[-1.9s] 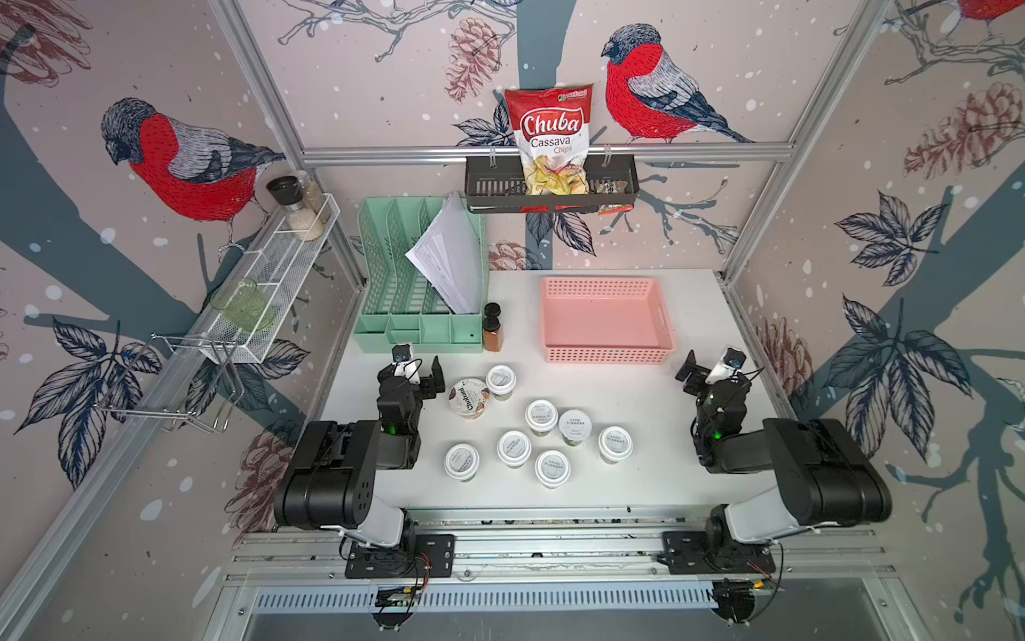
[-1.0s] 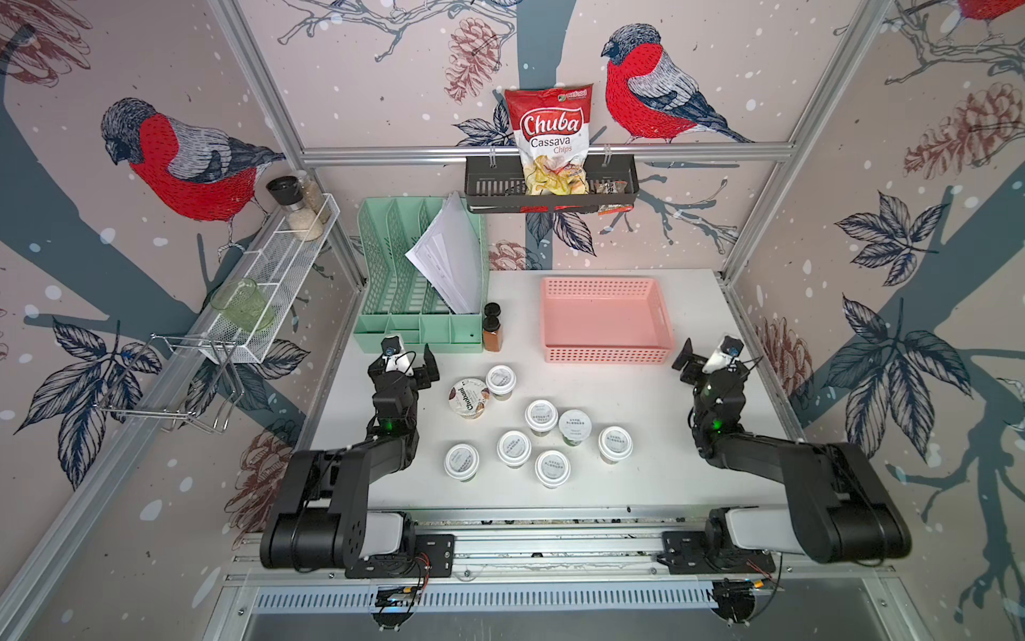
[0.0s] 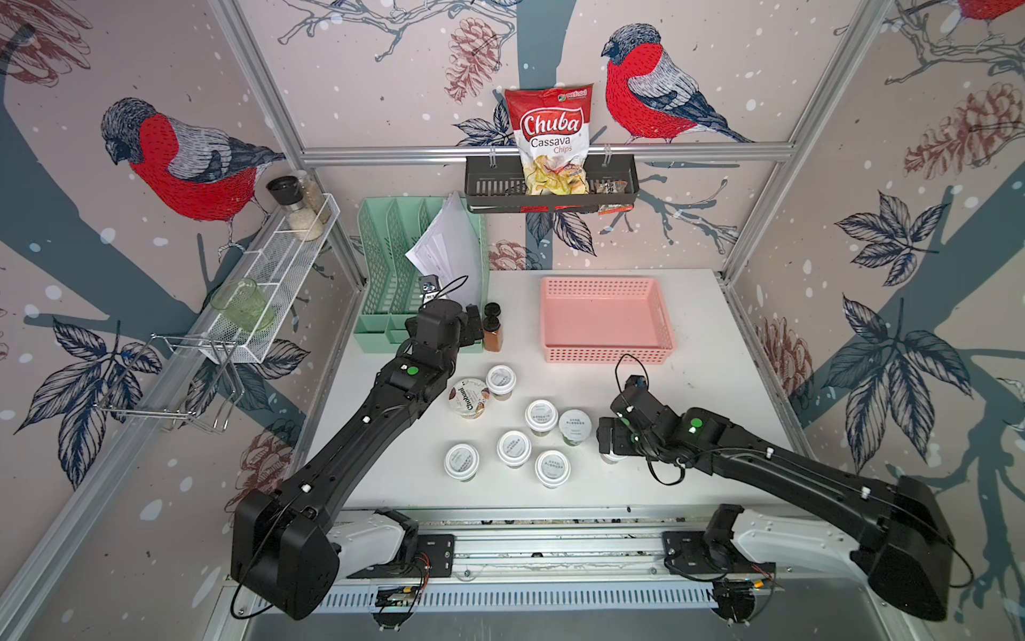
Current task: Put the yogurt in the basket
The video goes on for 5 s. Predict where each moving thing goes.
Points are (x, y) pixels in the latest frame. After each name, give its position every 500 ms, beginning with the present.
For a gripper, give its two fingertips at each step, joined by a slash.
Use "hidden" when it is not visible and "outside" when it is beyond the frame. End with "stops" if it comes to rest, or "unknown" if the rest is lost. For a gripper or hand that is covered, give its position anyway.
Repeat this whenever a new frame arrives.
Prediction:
robot's left gripper: (428, 315)/(470, 307) (429, 325)/(471, 318) (436, 328)/(477, 322) (435, 326)/(477, 321) (434, 326)/(476, 320) (437, 323)/(479, 318) (445, 320)/(486, 315) stops
robot's right gripper: (599, 433)/(640, 436) (600, 447)/(640, 447) (600, 451)/(635, 447) (603, 448)/(634, 446) (604, 433)/(635, 432) (607, 353)/(639, 355) (611, 292)/(639, 295) (619, 299)/(646, 303) (626, 300)/(652, 303) stops

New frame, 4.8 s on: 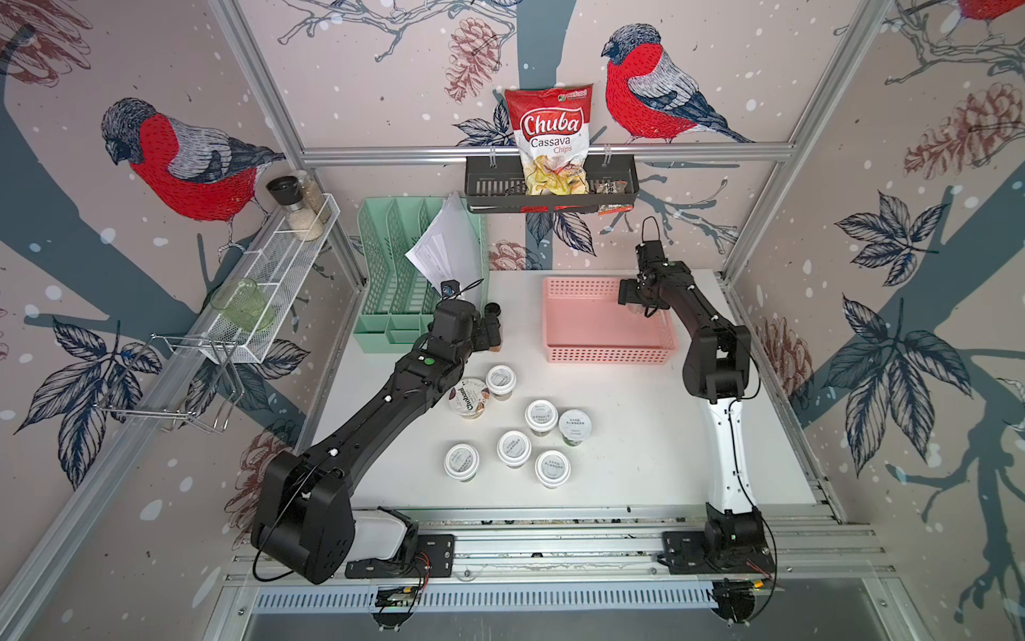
robot's right gripper: (623, 299)/(654, 303) (629, 266)/(666, 270) (584, 338)/(624, 331) (560, 428)/(597, 412) (557, 435)/(594, 419) (562, 435)/(595, 420) (565, 433)/(595, 419) stops

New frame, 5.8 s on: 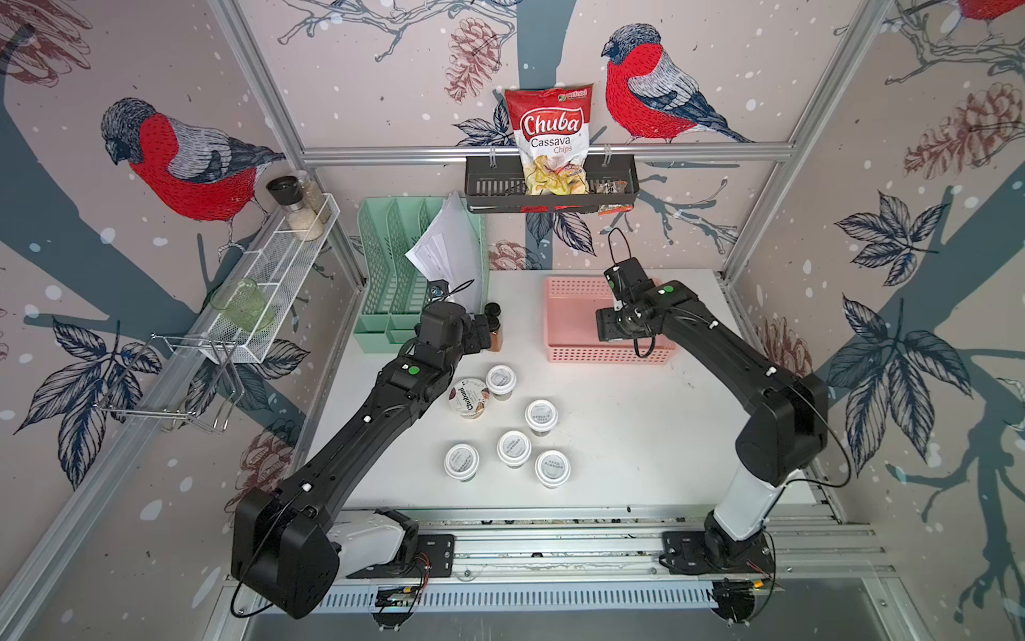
robot's right gripper: (601, 330)/(631, 328) (624, 308)/(652, 309) (632, 317)/(660, 319) (633, 317)/(660, 319) (634, 318)/(663, 319) (633, 302)/(666, 304) (584, 315)/(610, 312) (585, 342)/(611, 339) (590, 351)/(616, 348) (594, 349)/(621, 347) (675, 324)/(701, 335)

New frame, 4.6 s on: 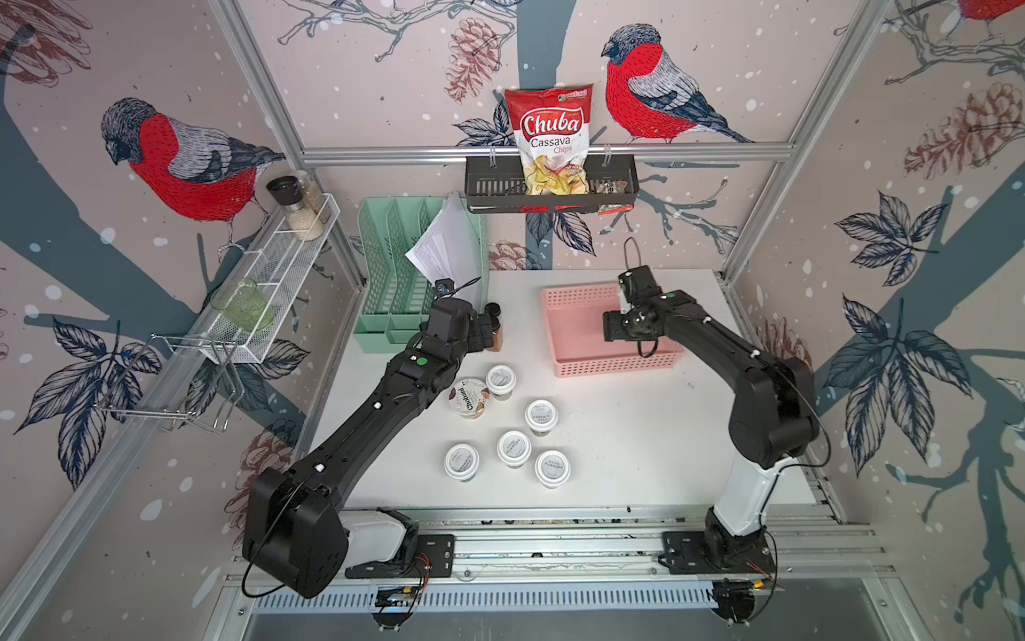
robot's right gripper: (605, 332)/(633, 332) (681, 327)/(706, 339) (674, 342)/(698, 354) (674, 350)/(697, 362) (674, 355)/(698, 367) (657, 320)/(684, 329) (540, 379)/(575, 364) (525, 412)/(557, 390) (526, 421)/(557, 398) stops

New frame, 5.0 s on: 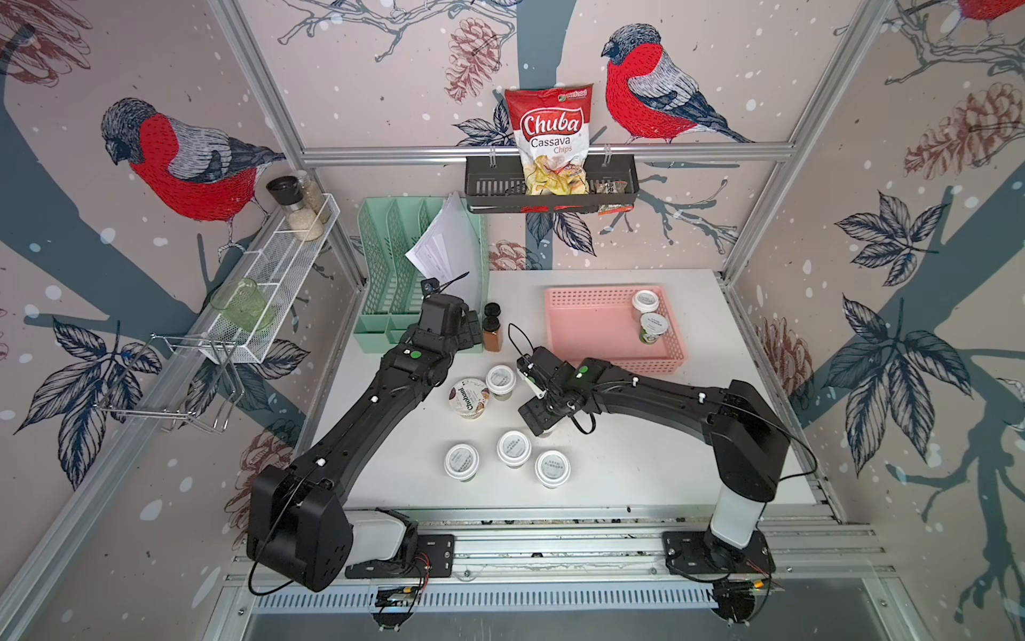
white yogurt cup: (543, 418) (545, 418) (544, 418) (544, 418) (544, 418) hidden hidden hidden (602, 311) (602, 314) hidden
robot's left gripper: (431, 327)/(470, 318) (431, 327)/(470, 318) (431, 327)/(471, 318) (431, 327)/(471, 318) (431, 327)/(471, 318) (431, 327)/(471, 318) (430, 326)/(470, 318) (438, 328)/(478, 320) (460, 329)/(497, 324) (463, 336)/(499, 331) (448, 328)/(486, 321)
robot's right gripper: (528, 421)/(557, 399) (529, 414)/(560, 392) (531, 422)/(563, 398) (532, 423)/(560, 402) (534, 423)/(560, 404) (535, 421)/(560, 402) (538, 400)/(565, 383) (585, 333)/(616, 325) (597, 298)/(625, 294) (599, 285)/(627, 282) (571, 320)/(600, 312)

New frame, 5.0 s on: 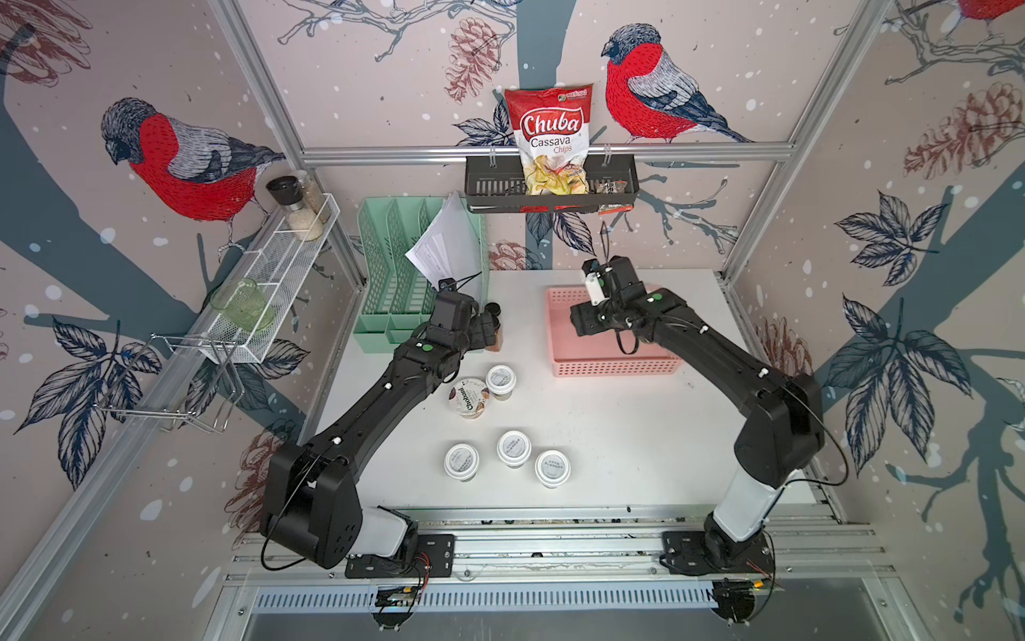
robot's left gripper: (448, 328)/(486, 321) (400, 347)/(437, 331) (401, 349)/(437, 333) (401, 349)/(437, 333) (401, 349)/(437, 333) (403, 349)/(439, 333) (403, 349)/(439, 333) (402, 349)/(439, 333) (406, 347)/(442, 332) (429, 331)/(466, 319) (434, 329)/(470, 318)
robot's right gripper: (571, 320)/(600, 312) (488, 369)/(519, 348) (481, 378)/(510, 356) (489, 383)/(513, 364) (495, 385)/(522, 365) (494, 386)/(518, 367) (495, 386)/(518, 369) (496, 383)/(519, 366) (515, 346)/(540, 332) (559, 313)/(585, 304) (555, 305)/(579, 298)

